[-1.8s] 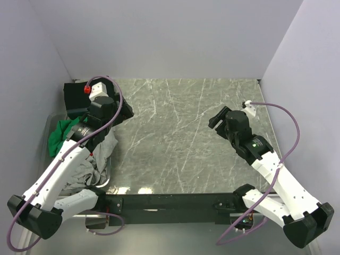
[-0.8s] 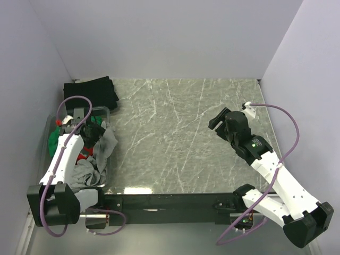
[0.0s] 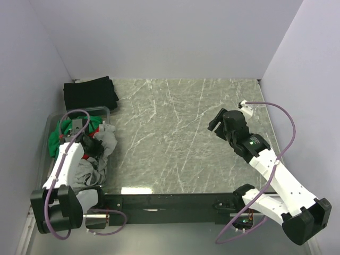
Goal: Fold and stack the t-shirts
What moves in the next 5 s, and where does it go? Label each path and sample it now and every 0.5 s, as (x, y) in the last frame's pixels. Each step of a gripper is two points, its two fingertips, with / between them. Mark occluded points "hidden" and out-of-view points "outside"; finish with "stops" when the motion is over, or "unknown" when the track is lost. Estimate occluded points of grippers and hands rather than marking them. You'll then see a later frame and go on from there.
grey t-shirt: (92, 160) (85, 127) (104, 93) (162, 88) (173, 121) (174, 124) (174, 124) (174, 124) (172, 123) (179, 108) (183, 99)
robot's left gripper: (102, 152)/(102, 152) (70, 100)/(70, 100) (91, 32)/(91, 32) (155, 45)/(157, 45) (150, 114)/(165, 109) (139, 130)/(152, 125) (140, 134)/(149, 130) (145, 134)/(149, 132) (141, 125)/(141, 125) (126, 77)/(126, 77) (81, 60)/(81, 60)
robot's right gripper: (211, 123)/(223, 130) (210, 118)/(223, 124) (214, 110)/(227, 117) (228, 109)/(240, 118) (219, 124)/(231, 132) (195, 124)/(205, 128) (188, 113)/(194, 116) (189, 112)/(193, 114) (199, 106)/(199, 106) (228, 73)/(228, 73) (276, 64)/(276, 64)

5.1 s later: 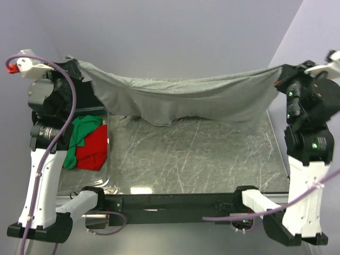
grey t-shirt: (183, 98) (190, 106) (190, 103) (186, 76) (190, 110) (190, 115) (190, 115) (190, 115) (190, 115) (192, 111) (194, 92)
robot's left gripper: (74, 59)/(74, 59) (75, 35)/(75, 35) (107, 29)/(107, 29) (90, 7)/(90, 7) (111, 125)/(124, 119) (132, 144)/(141, 141) (142, 155)/(148, 153) (141, 154)/(146, 153) (147, 153)/(147, 153) (131, 113)/(131, 113) (74, 39)/(74, 39)
robot's right gripper: (288, 64)/(288, 64) (302, 59)/(302, 59) (279, 52)/(279, 52) (292, 34)/(292, 34) (277, 105)/(277, 105) (272, 111)/(272, 111) (271, 111)/(271, 111) (271, 111)/(271, 111) (271, 111)/(271, 111) (273, 103)/(273, 103) (304, 76)/(304, 76)

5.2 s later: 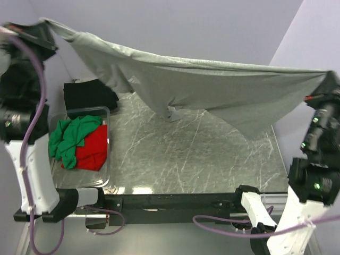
grey t-shirt: (194, 85) (180, 106) (190, 92) (181, 53) (168, 92) (190, 120) (194, 144) (194, 145) (194, 143) (192, 139) (189, 133)
robot's left gripper: (47, 20)/(47, 20) outside outside outside outside (122, 42)/(132, 35) (131, 71)/(140, 62) (141, 103)/(153, 95) (139, 118)/(151, 110) (140, 108)/(151, 100) (141, 96)/(151, 89)
robot's right gripper: (332, 68)/(332, 68) (298, 43)/(298, 43) (293, 40)/(293, 40) outside outside (272, 55)/(279, 59) (258, 81)/(271, 90) (243, 103)/(255, 112) (235, 118)/(245, 126) (230, 121)/(240, 128) (232, 110)/(241, 116)

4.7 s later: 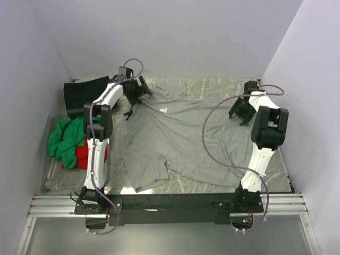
grey t-shirt: (190, 136) (189, 131) (189, 131) (189, 131) (189, 130) (192, 125) (193, 122) stops
robot's left gripper: (141, 103)/(151, 95) (141, 95)/(151, 88) (137, 85)/(149, 78) (135, 118)/(148, 113) (133, 119)/(147, 113) (137, 107)/(150, 102) (141, 100)/(153, 95) (127, 103)/(139, 98) (121, 136)/(129, 134) (122, 147)/(129, 145) (125, 151)/(129, 149)
robot's right gripper: (231, 118)/(241, 125) (232, 109)/(241, 115) (234, 104)/(244, 110) (226, 130)/(236, 137) (223, 134)/(233, 141) (225, 126)/(235, 132) (228, 118)/(237, 124) (226, 119)/(236, 125) stops

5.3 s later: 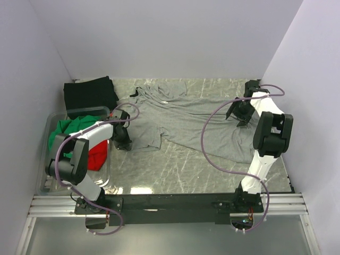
grey t-shirt: (194, 120) (194, 120) (194, 120) (194, 120) (194, 120) (194, 120) (194, 120) (194, 121) (194, 124) (193, 126) (192, 128)
robot's left gripper: (129, 149)/(129, 149) (124, 139)/(124, 139) (117, 131)/(117, 131) (117, 129)/(117, 129) (117, 130)/(117, 130) (116, 130)/(116, 130) (116, 129)/(116, 129) (114, 123)/(114, 123) (111, 118)/(111, 118) (109, 122)/(109, 122) (104, 130)/(104, 130)
robot's right gripper: (227, 119)/(237, 126) (235, 135)/(246, 142) (244, 159)/(252, 165) (248, 162)/(253, 167) (247, 160)/(251, 164) (248, 160)/(250, 162) (248, 162)/(248, 162) (250, 164)/(250, 164) (248, 170)/(248, 170) (244, 174)/(244, 174) (244, 173)/(244, 173)

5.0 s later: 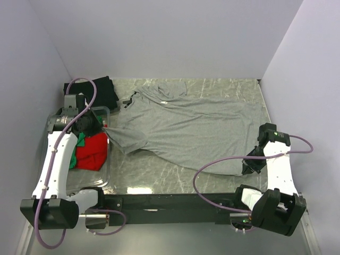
grey t-shirt: (192, 128) (192, 126) (193, 120) (194, 117) stops
robot's left gripper: (104, 130)/(104, 130) (112, 119)/(112, 119) (120, 103)/(120, 103) (125, 93)/(125, 93) (127, 88)/(127, 88) (128, 85)/(128, 85) (125, 91)/(134, 85) (126, 116)/(135, 112) (125, 123)/(134, 119) (125, 123)/(133, 118) (124, 127)/(132, 123)
robot's right gripper: (244, 173)/(244, 173) (245, 166)/(245, 166) (249, 154)/(249, 154) (254, 142)/(254, 142) (255, 136)/(255, 136) (255, 128)/(255, 128) (252, 123)/(258, 129) (250, 146)/(257, 152) (252, 153)/(257, 158) (252, 155)/(252, 156) (255, 157)/(255, 157)

